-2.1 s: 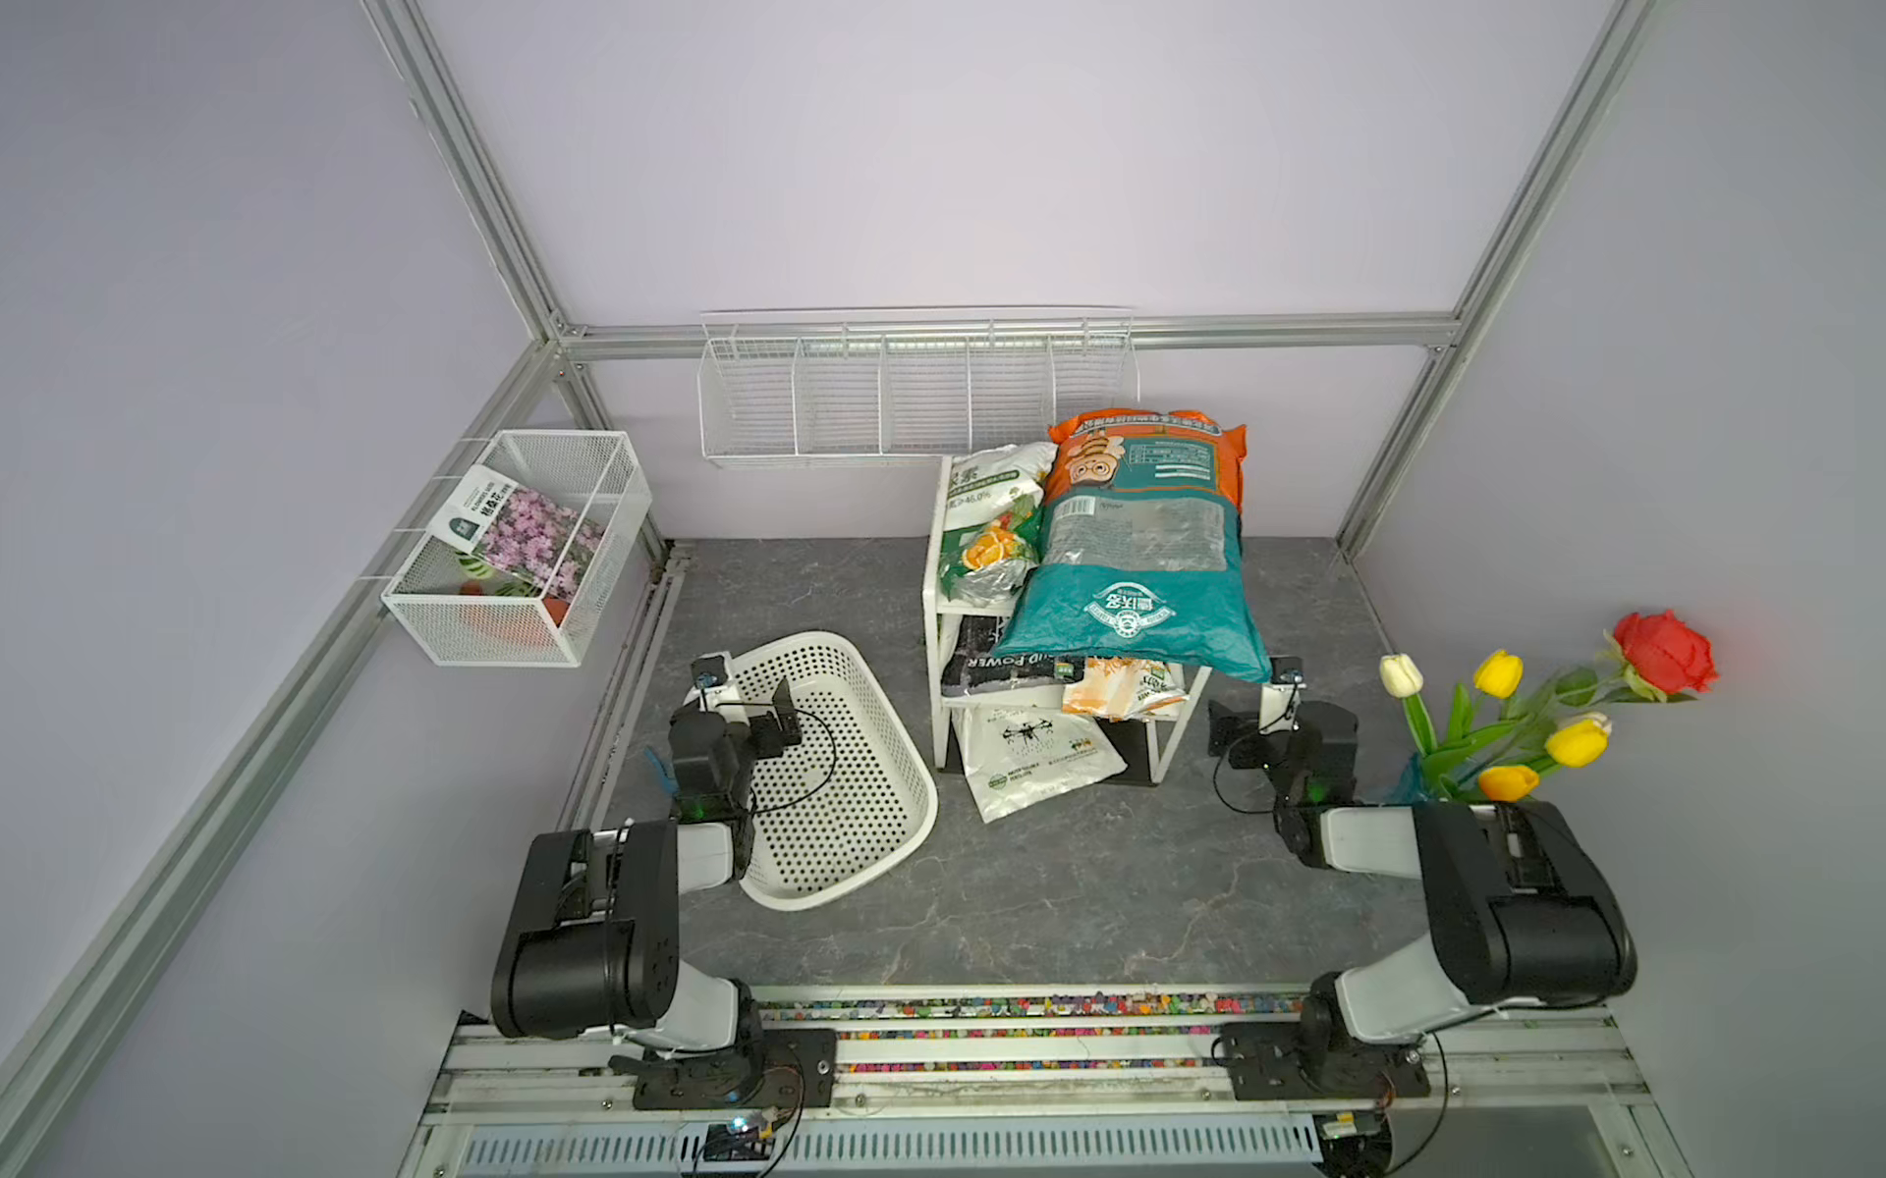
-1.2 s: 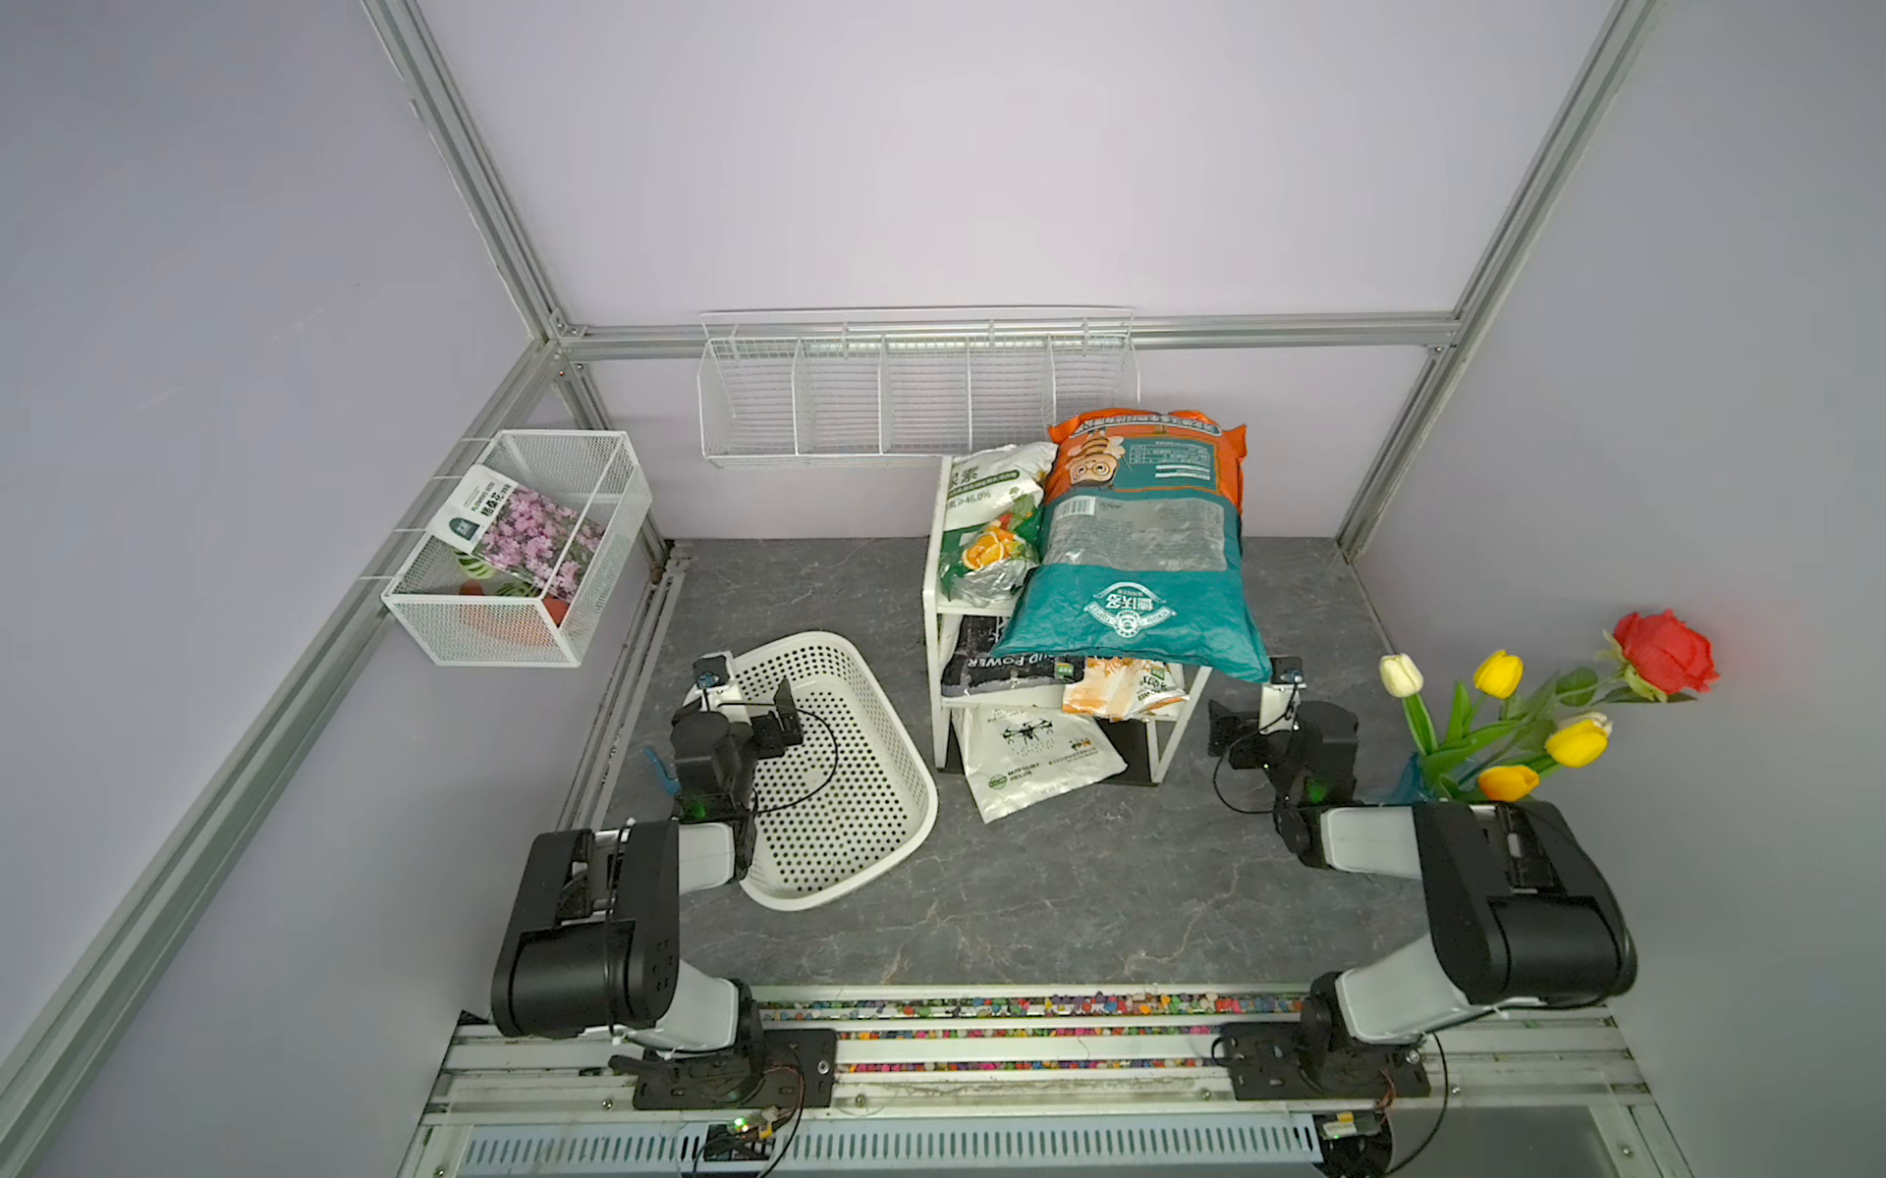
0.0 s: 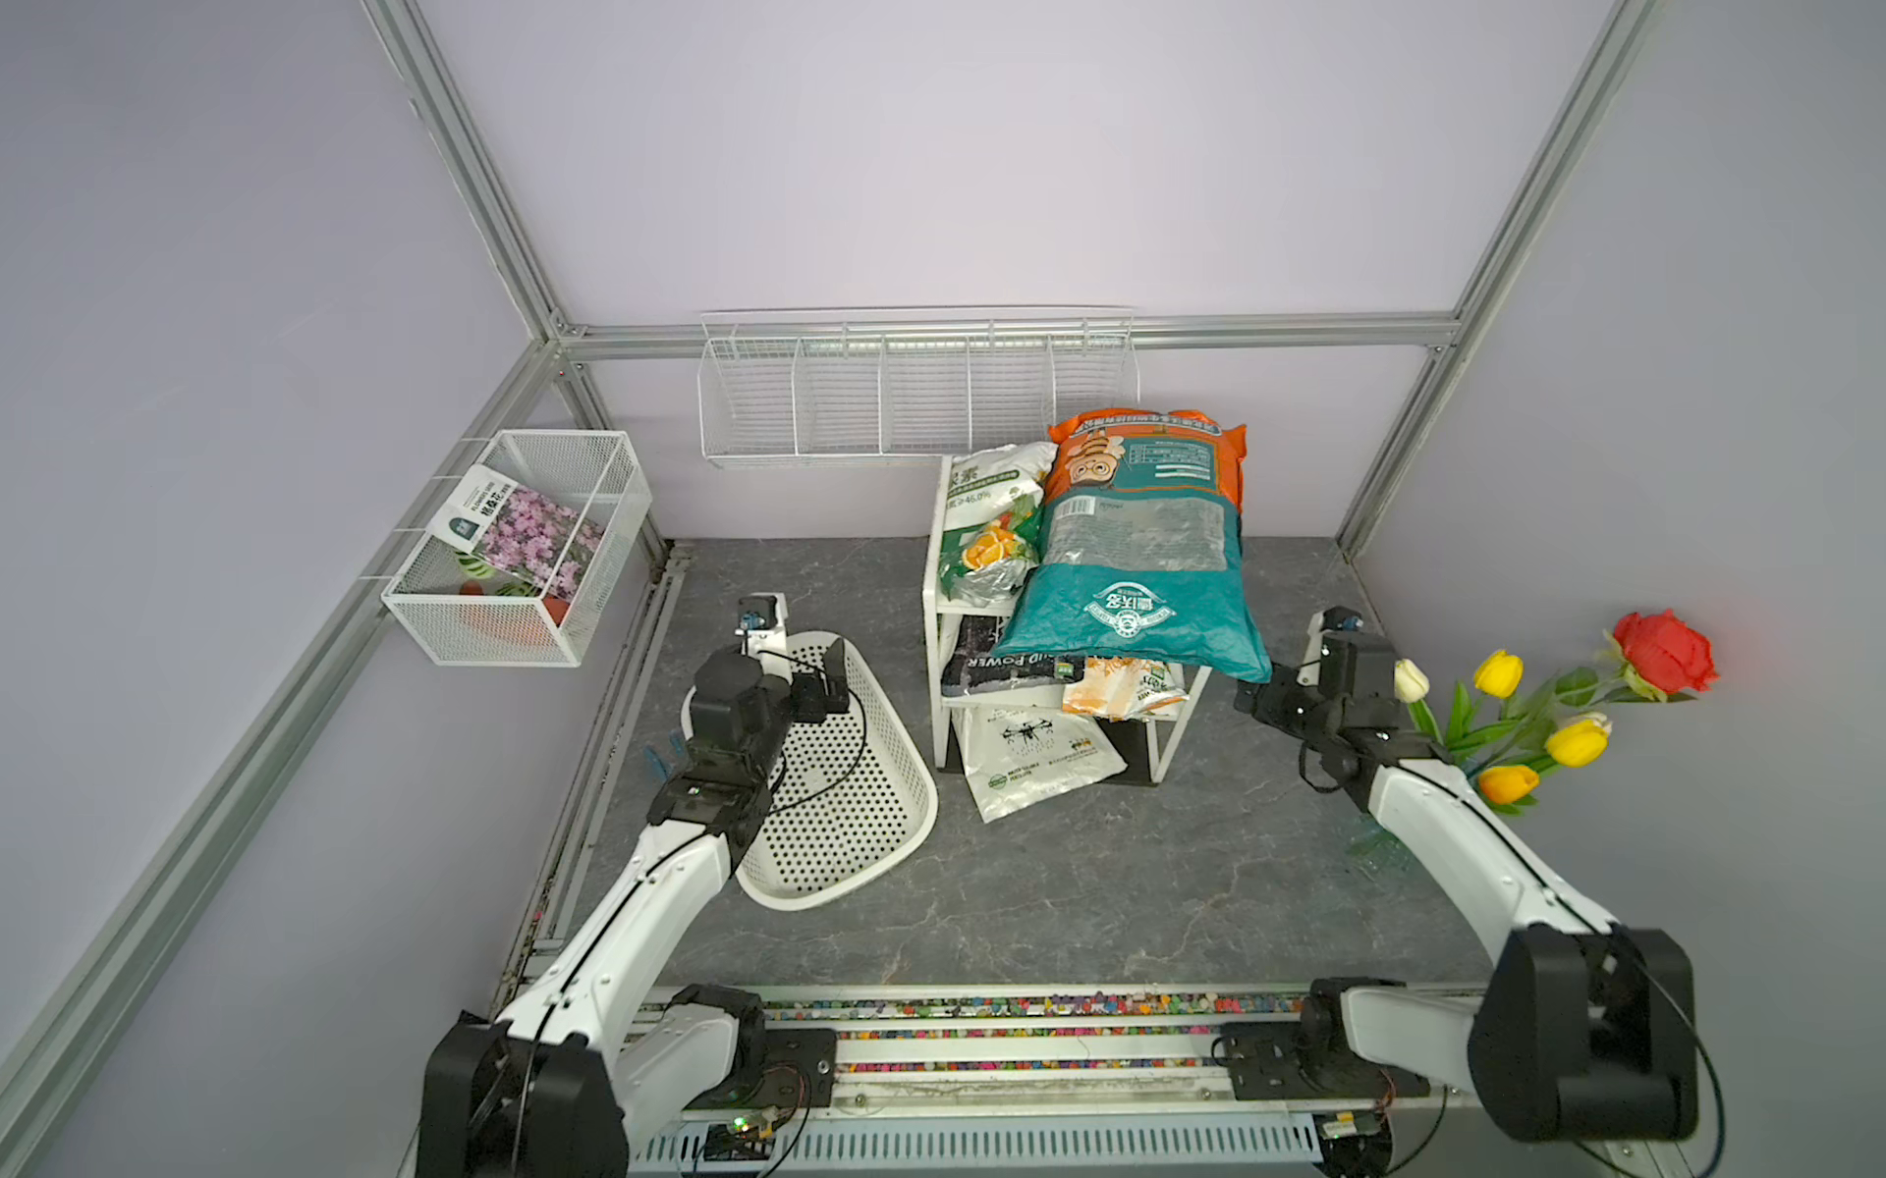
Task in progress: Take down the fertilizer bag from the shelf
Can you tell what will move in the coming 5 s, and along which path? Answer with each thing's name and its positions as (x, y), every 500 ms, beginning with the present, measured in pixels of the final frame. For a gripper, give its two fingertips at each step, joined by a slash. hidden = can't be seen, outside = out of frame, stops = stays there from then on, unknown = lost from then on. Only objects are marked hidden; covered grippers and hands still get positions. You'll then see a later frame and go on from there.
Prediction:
large teal and orange soil bag: (1135, 545) (1135, 545) (1135, 545) (1135, 545) (1135, 545) (1139, 542) (1163, 535) (1203, 514) stops
white fertilizer bag: (1034, 748) (1034, 748) (1034, 748) (1034, 748) (1034, 748) (1034, 748) (1047, 725) (1078, 700) stops
white three-tier shelf: (1070, 618) (1070, 618) (1070, 618) (1070, 618) (1070, 618) (1074, 616) (1097, 606) (1133, 589) stops
small green and white bag with fruit picture: (993, 521) (993, 521) (993, 521) (993, 521) (993, 521) (995, 519) (1026, 502) (1070, 479) stops
black printed bag: (1014, 651) (1014, 651) (1014, 651) (1014, 651) (1014, 651) (1018, 648) (1039, 626) (1074, 602) stops
small orange and white bag: (1126, 669) (1126, 669) (1126, 669) (1126, 669) (1126, 669) (1128, 666) (1141, 656) (1172, 637) stops
robot's left gripper: (759, 641)/(840, 644) (791, 690)/(860, 697) (879, 673)/(936, 688) (899, 643)/(951, 657) (920, 630)/(957, 639) (934, 632)/(967, 639) (972, 598)/(993, 602) (1021, 572)/(1040, 578) (1004, 584)/(1040, 592) (921, 600)/(977, 604) (727, 674)/(788, 644)
robot's right gripper: (1244, 670)/(1302, 694) (1217, 757)/(1257, 767) (1185, 756)/(1221, 755) (1184, 720)/(1219, 717) (1179, 687)/(1214, 688) (1187, 666)/(1205, 667) (1203, 668)/(1214, 668) (1243, 646)/(1253, 646) (1248, 664)/(1285, 671) (1187, 742)/(1228, 744) (1003, 791)/(1040, 776)

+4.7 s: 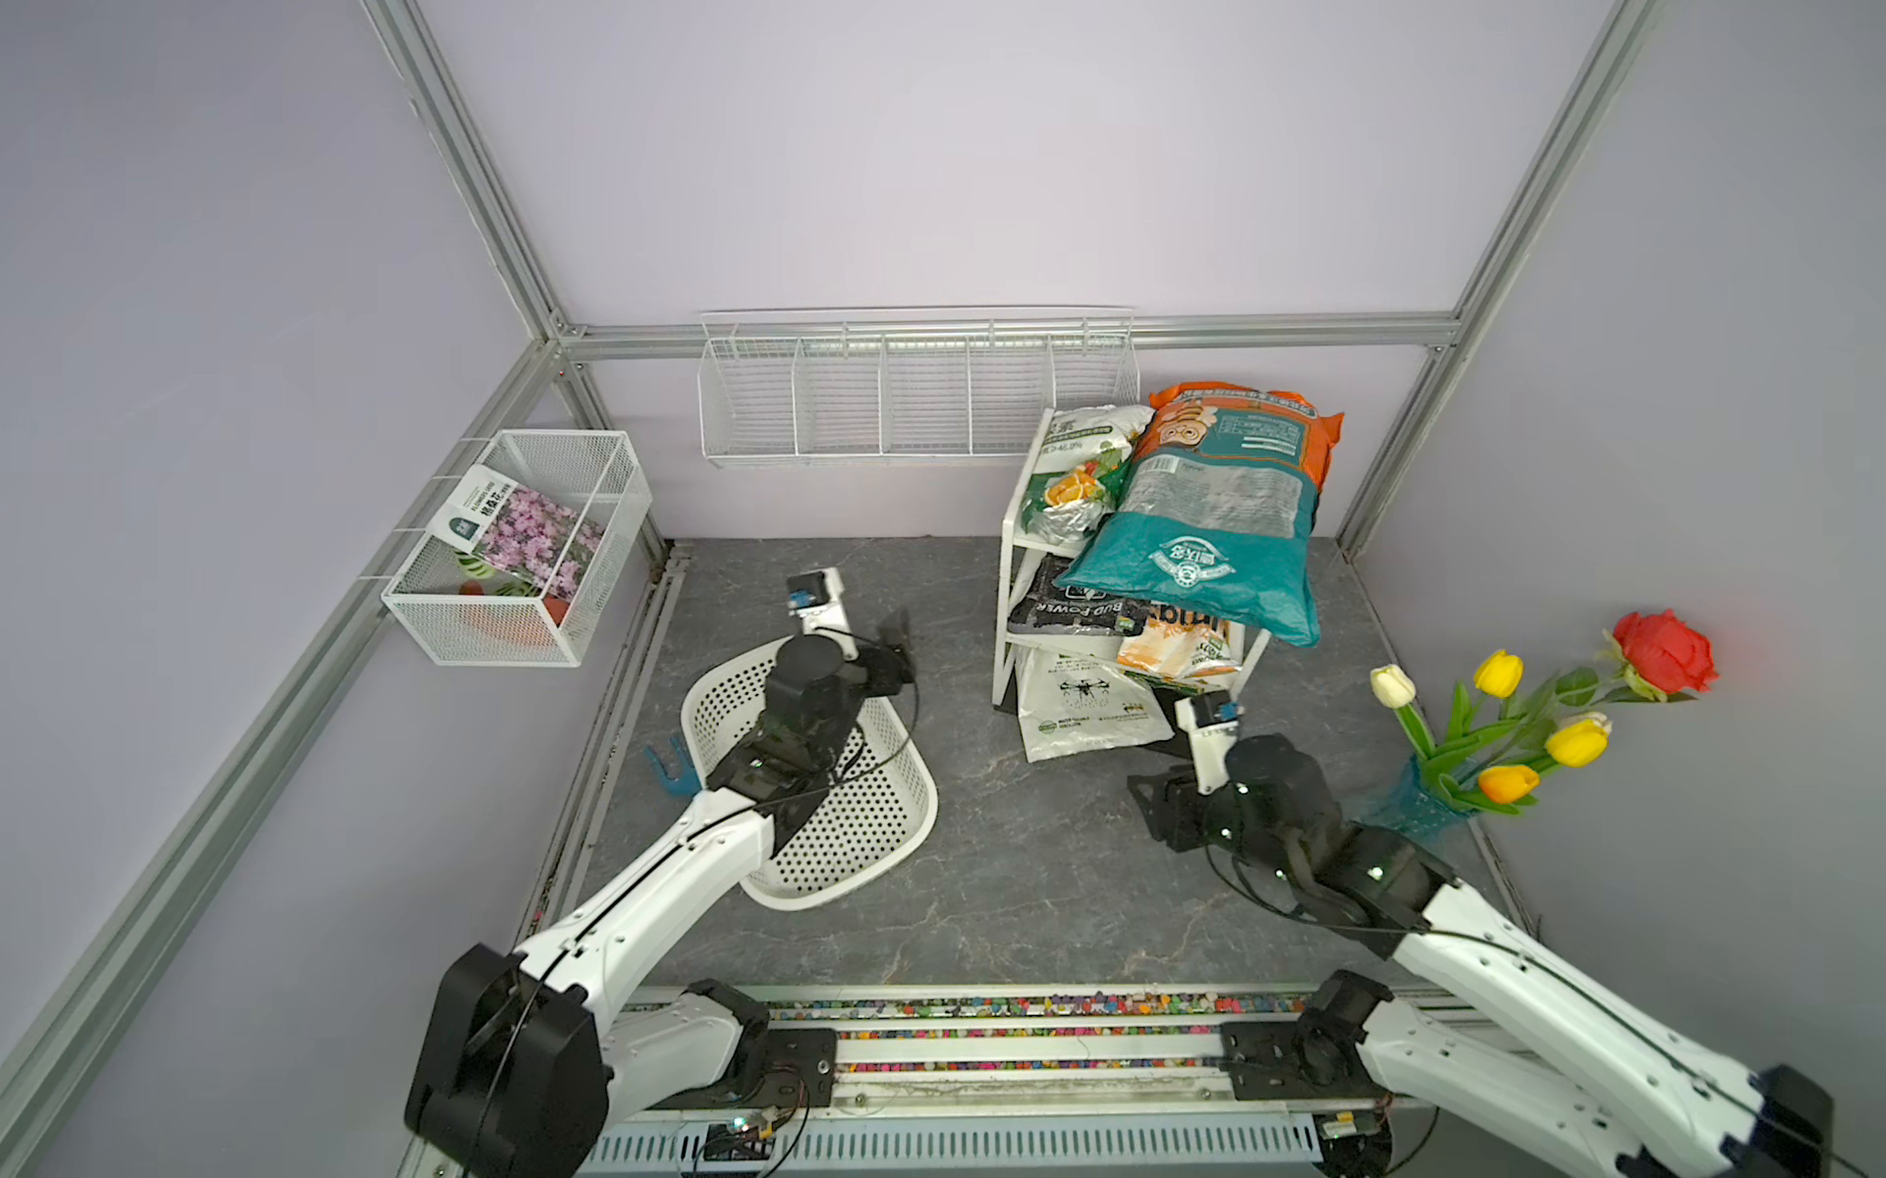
white perforated plastic basket: (810, 769) (810, 769) (810, 769) (845, 764) (877, 760) stops
robot's left gripper: (844, 621)/(906, 613) (704, 681)/(764, 647) (708, 692)/(767, 659) (713, 689)/(772, 658) (728, 690)/(786, 661) (792, 678)/(840, 654) (870, 643)/(916, 629) (864, 668)/(911, 653) stops
robot's right gripper: (1125, 777)/(1163, 771) (946, 775)/(979, 761) (906, 777)/(927, 768) (942, 770)/(949, 767) (976, 758)/(1003, 748) (1024, 690)/(1057, 665) (1076, 647)/(1114, 607) (1103, 599)/(1143, 554) (1166, 565)/(1229, 504) (1140, 608)/(1192, 543) (1162, 564)/(1179, 542)

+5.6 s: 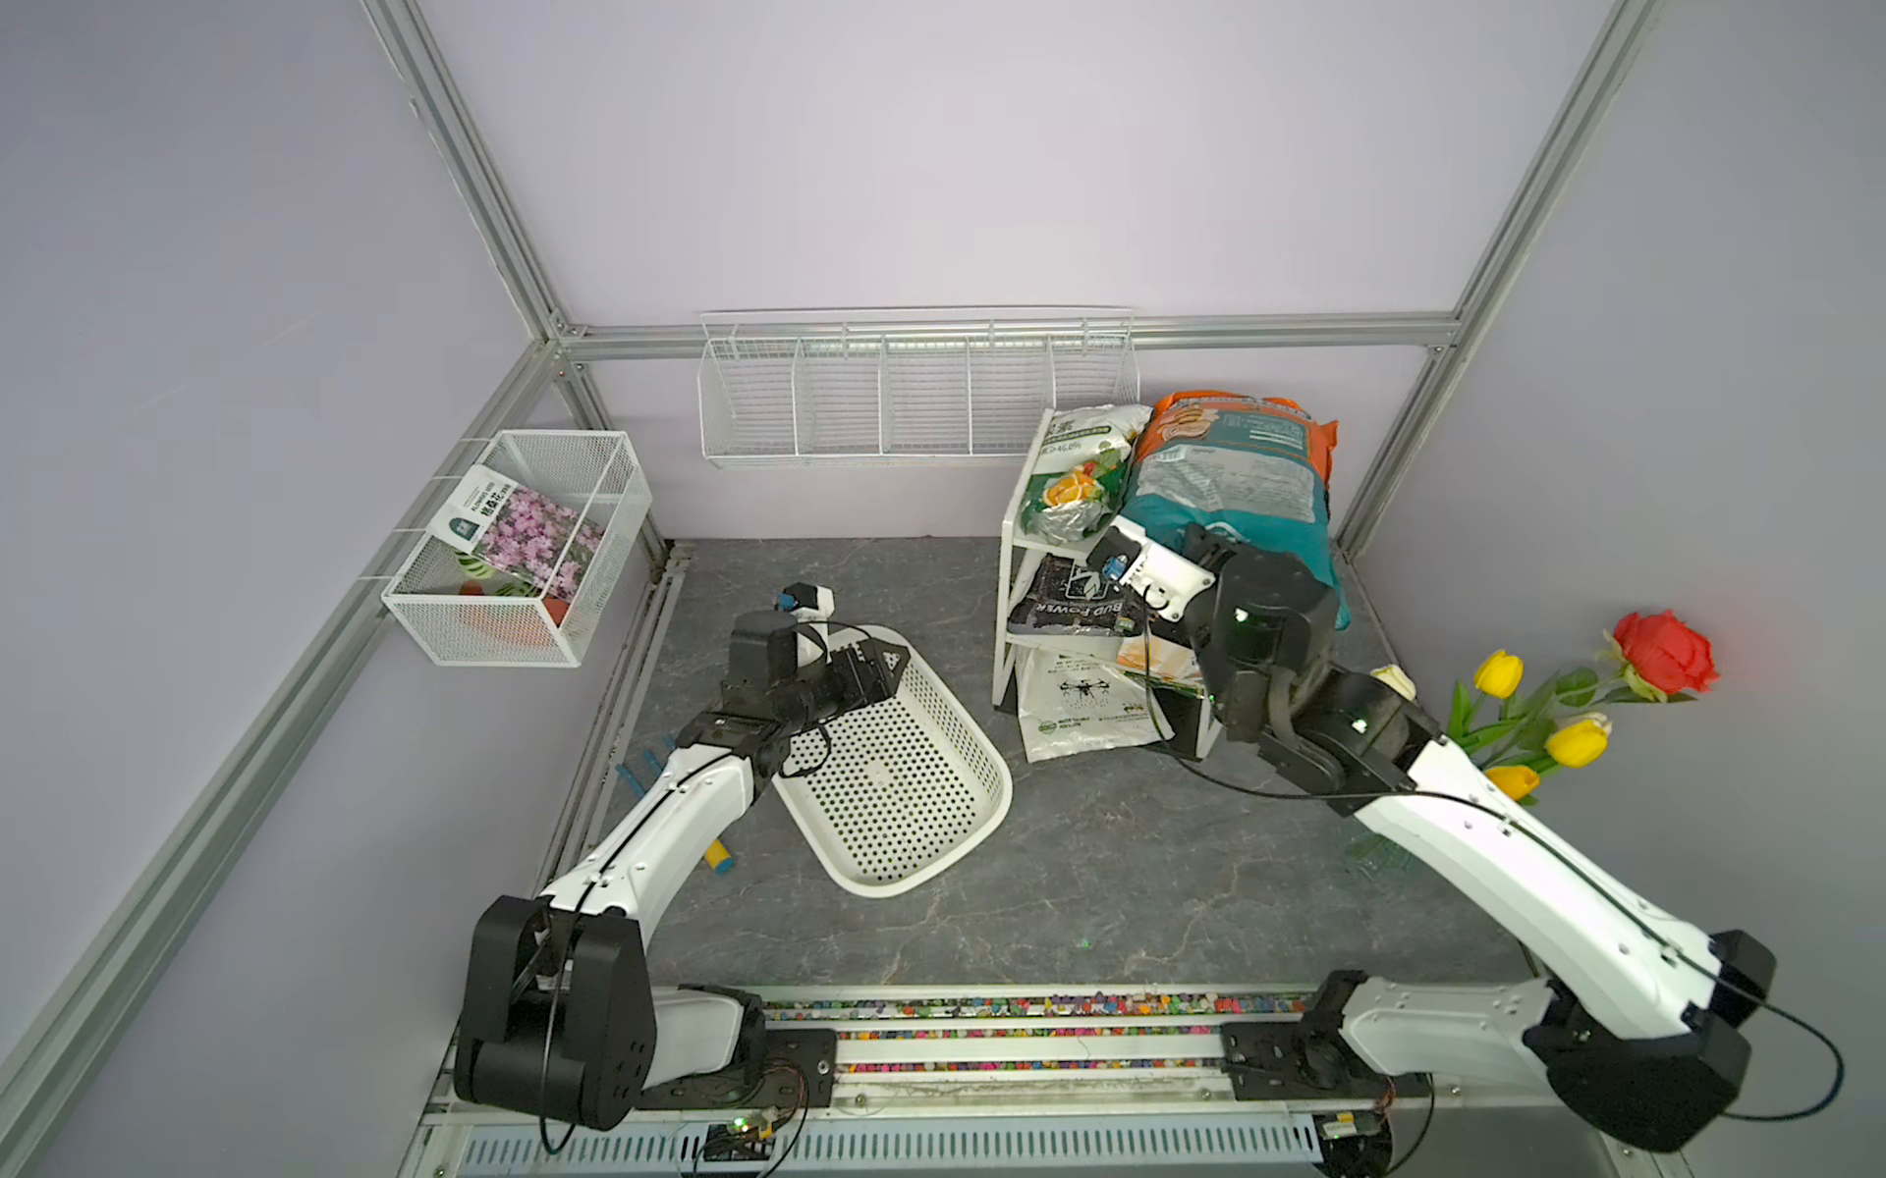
large teal and orange soil bag: (1229, 501) (1268, 480) (1196, 492) (1218, 559) (1118, 698) (1073, 720) (1060, 720) (1071, 716) (1065, 713) (1056, 713) (1001, 686)
robot's left gripper: (861, 670)/(909, 655) (861, 670)/(909, 655) (860, 665)/(909, 650) (866, 627)/(916, 623) (873, 550)/(920, 594) (971, 602)/(994, 673) (1019, 590)/(1041, 658) (997, 610)/(1023, 691) (1033, 617)/(1050, 672) (1061, 653)/(1062, 658) (1023, 626)/(1027, 631)
robot's right gripper: (1190, 531)/(1195, 526) (1260, 479)/(1268, 474) (1281, 464)/(1291, 459) (1319, 512)/(1328, 505) (1166, 641)/(1170, 634) (1095, 666)/(1099, 661) (1071, 668)/(1074, 663) (1075, 666)/(1078, 660) (1072, 663)/(1076, 658) (1071, 662)/(1075, 657) (1037, 653)/(1089, 589)

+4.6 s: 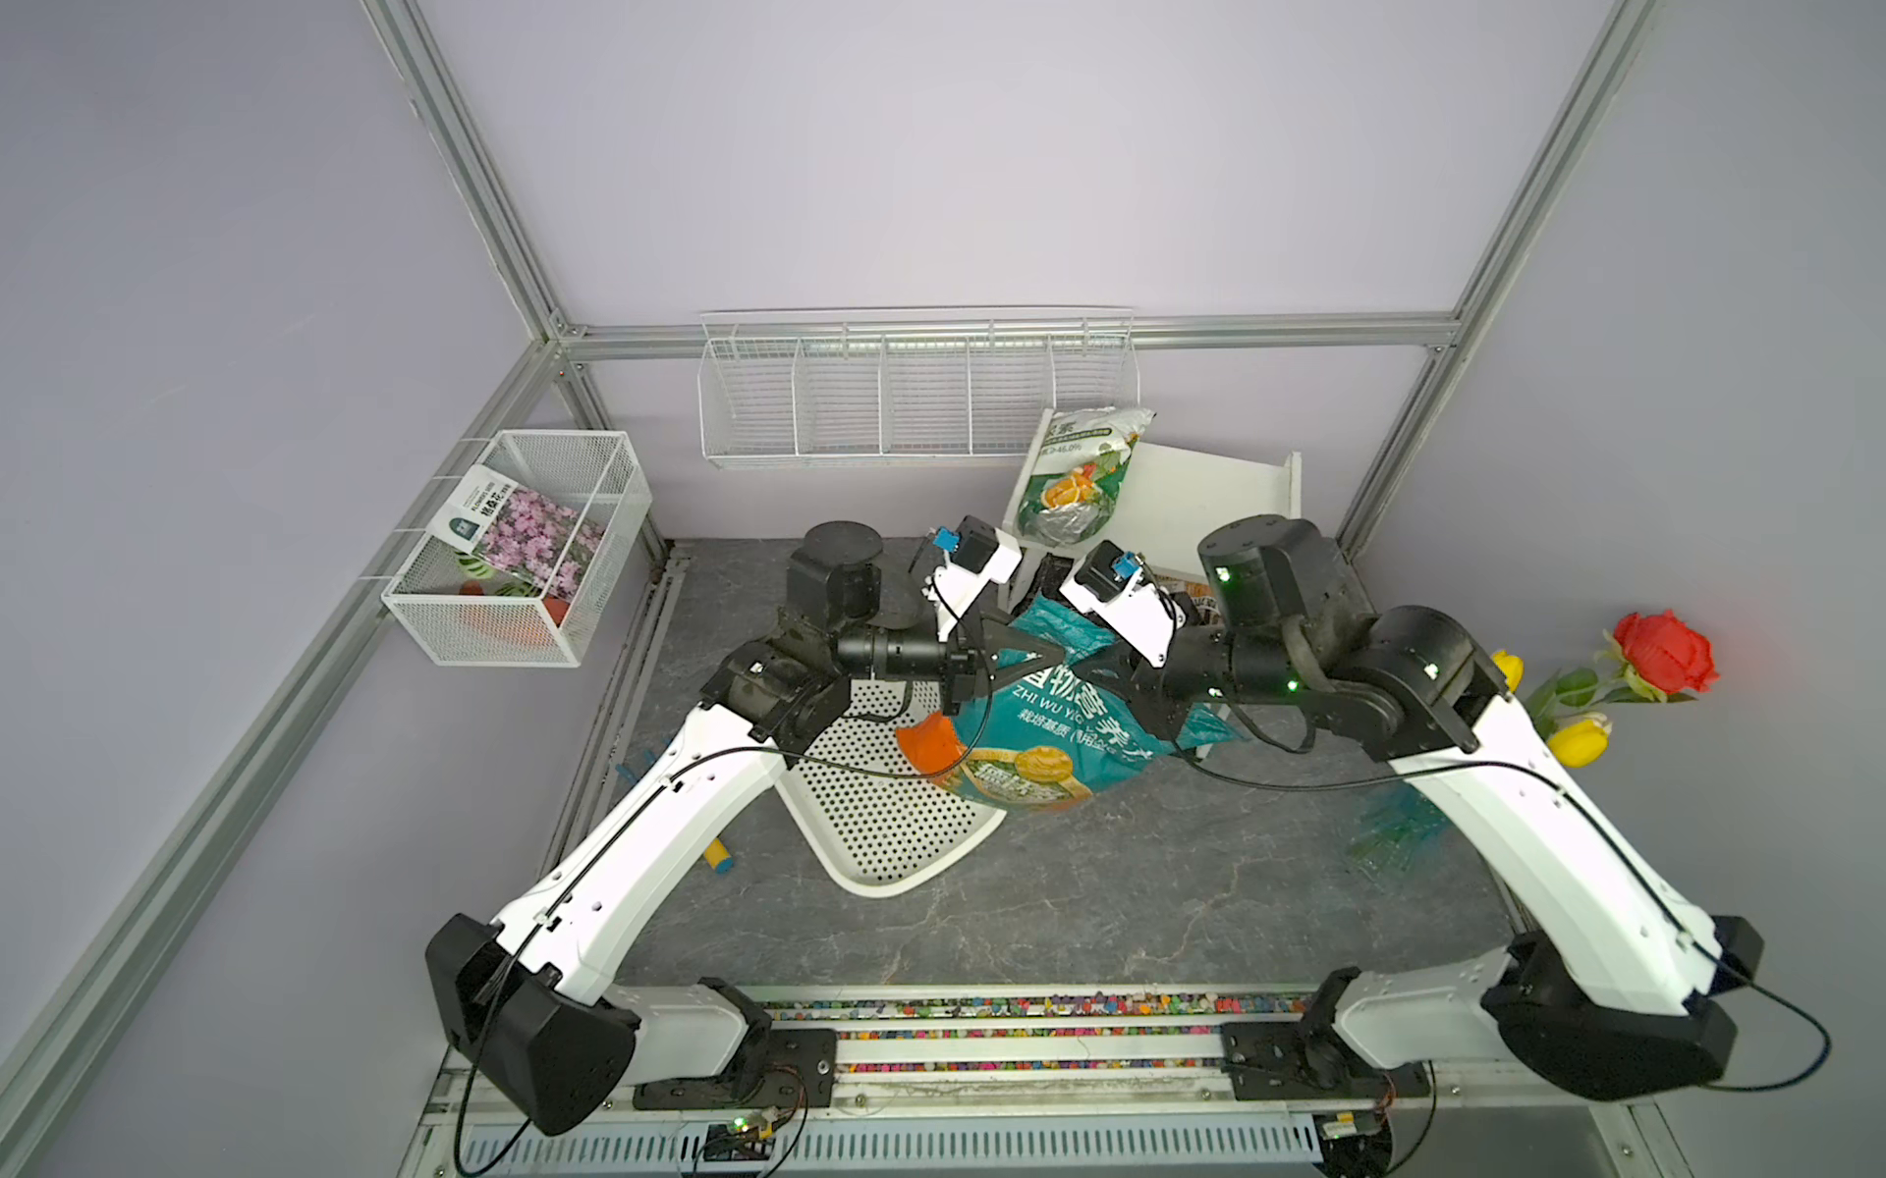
large teal and orange soil bag: (1055, 713) (991, 677) (932, 629) (889, 610) (853, 617) (824, 627) (807, 634) stops
robot's left gripper: (1059, 650)/(1060, 655) (1015, 618)/(1020, 623) (872, 543)/(879, 545) (852, 532)/(858, 534) (832, 563)/(838, 563) (757, 581)/(763, 580) (719, 605)/(787, 586) (673, 567)/(751, 541) (763, 589)/(829, 571) (768, 613)/(833, 595) (767, 616)/(832, 600)
robot's right gripper: (1071, 660)/(1074, 655) (1038, 651)/(1095, 584) (1082, 646)/(1153, 586) (1083, 649)/(1155, 593) (1081, 652)/(1154, 598) (1079, 657)/(1151, 603) (1081, 649)/(1155, 596) (1130, 636)/(1206, 590) (1046, 775)/(1082, 705) (1055, 794)/(1067, 728) (1042, 762)/(1051, 704)

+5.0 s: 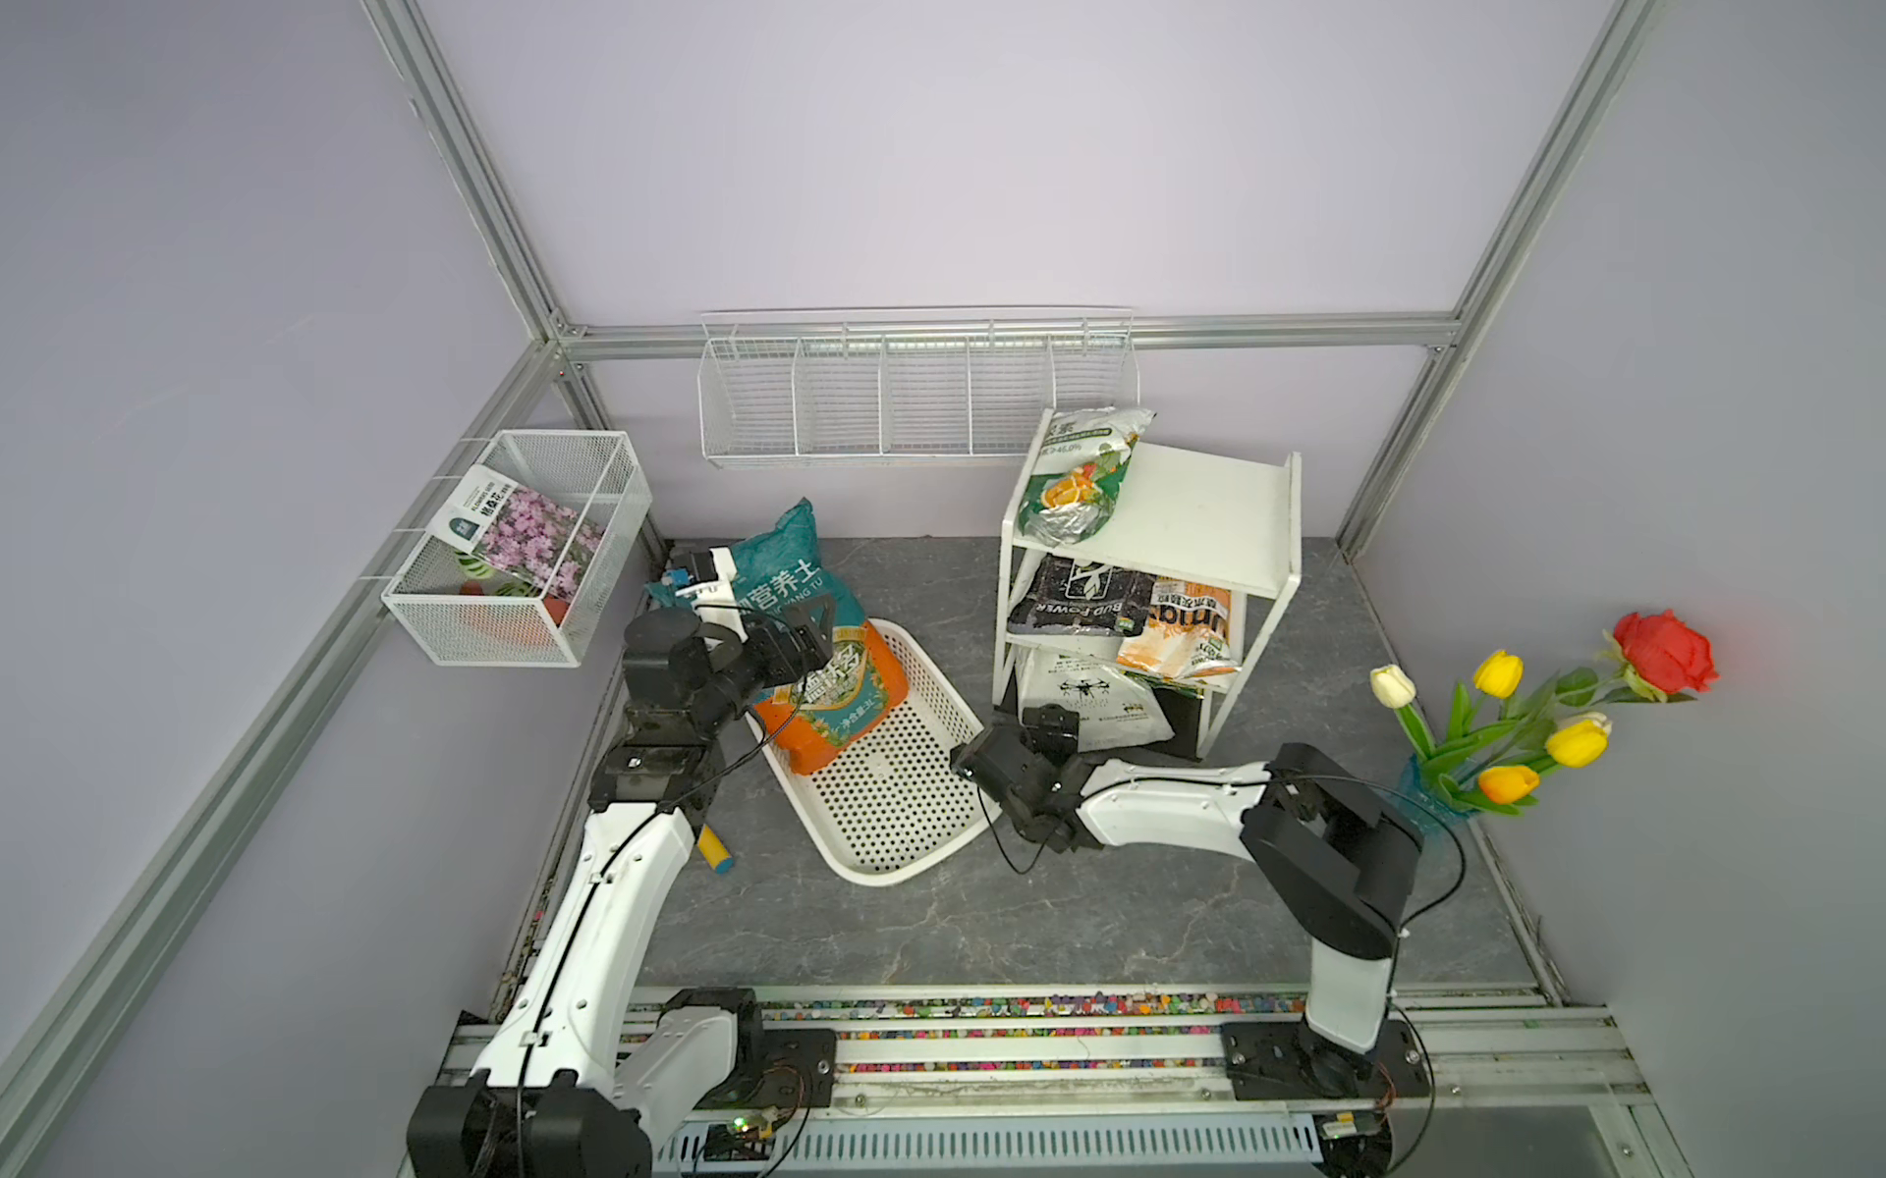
robot's left gripper: (767, 616)/(832, 600) (764, 616)/(831, 600) (763, 616)/(830, 600) (762, 616)/(829, 600) (771, 618)/(838, 608) (872, 633)/(928, 662) (982, 692)/(1027, 751) (1027, 672)/(1064, 730) (1070, 699)/(1071, 702) stops
robot's right gripper: (1044, 766)/(1053, 707) (1040, 755)/(1055, 700) (1056, 730)/(1057, 730) (1051, 746)/(1051, 746) (1035, 704)/(1035, 703) (1076, 676)/(1076, 675) (1071, 685)/(1071, 685) (1073, 683)/(1073, 683) (1074, 687)/(1075, 687) (1065, 699)/(1135, 651) (1147, 643)/(1241, 615)

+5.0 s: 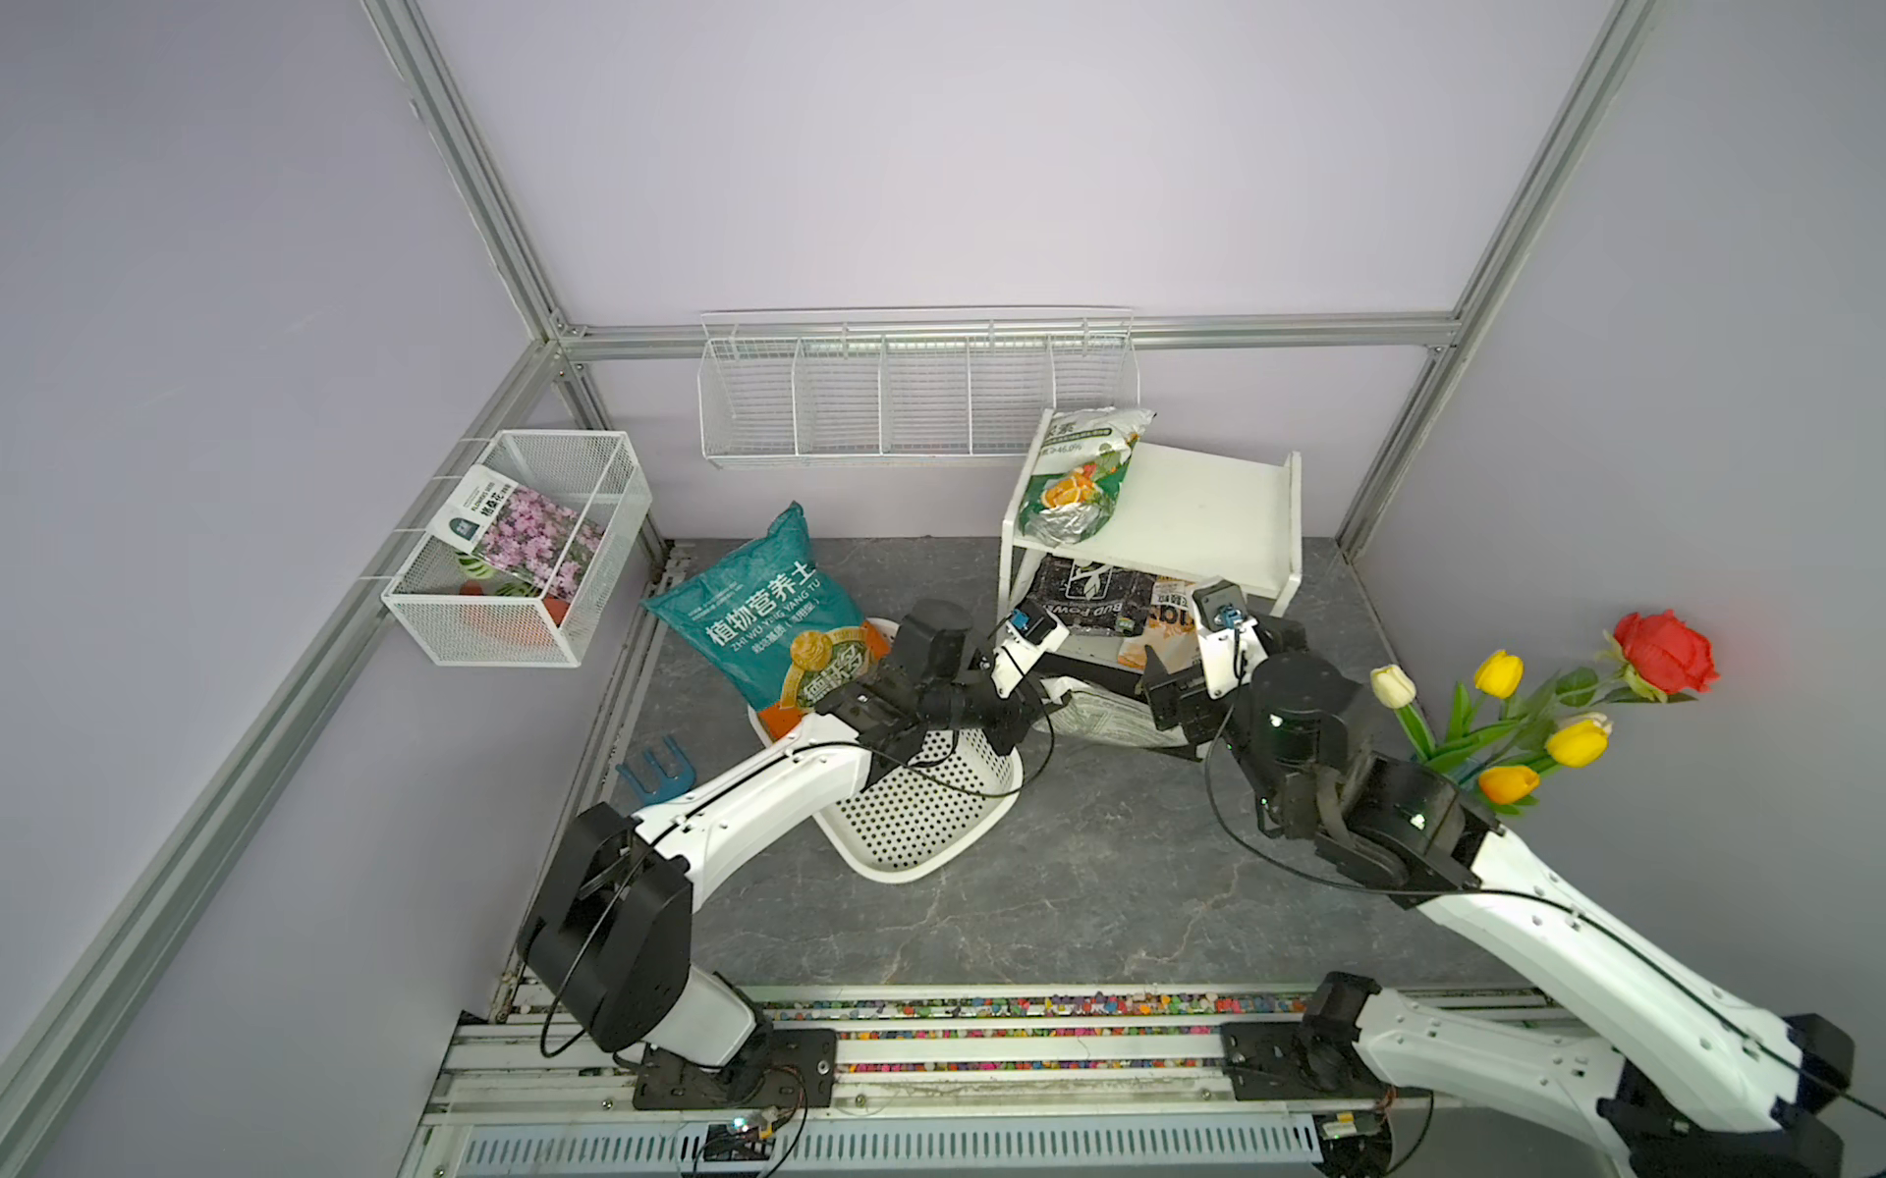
white fertilizer bag: (1108, 698) (1125, 713) (1091, 681) (1023, 618) (941, 628) (904, 642) (873, 657) (839, 687) (802, 707) stops
white perforated plastic basket: (887, 748) (883, 754) (881, 757) (881, 757) (881, 757) (881, 757) (881, 757) (842, 769) (819, 775) stops
robot's left gripper: (1068, 698)/(1070, 700) (1099, 695)/(1100, 697) (1050, 612)/(1053, 614) (952, 569)/(956, 570) (866, 607)/(870, 607) (848, 629)/(852, 628) (800, 662)/(803, 661) (773, 684)/(777, 683) (725, 679)/(740, 669) (660, 634)/(732, 583) (743, 588)/(817, 565)
robot's right gripper: (1147, 644)/(1242, 615) (1159, 639)/(1255, 616) (1162, 633)/(1259, 612) (1164, 631)/(1261, 611) (1164, 637)/(1261, 617) (1163, 640)/(1259, 620) (1164, 643)/(1259, 623) (1159, 645)/(1253, 624) (1141, 656)/(1231, 629) (974, 759)/(1028, 723) (905, 814)/(941, 790)

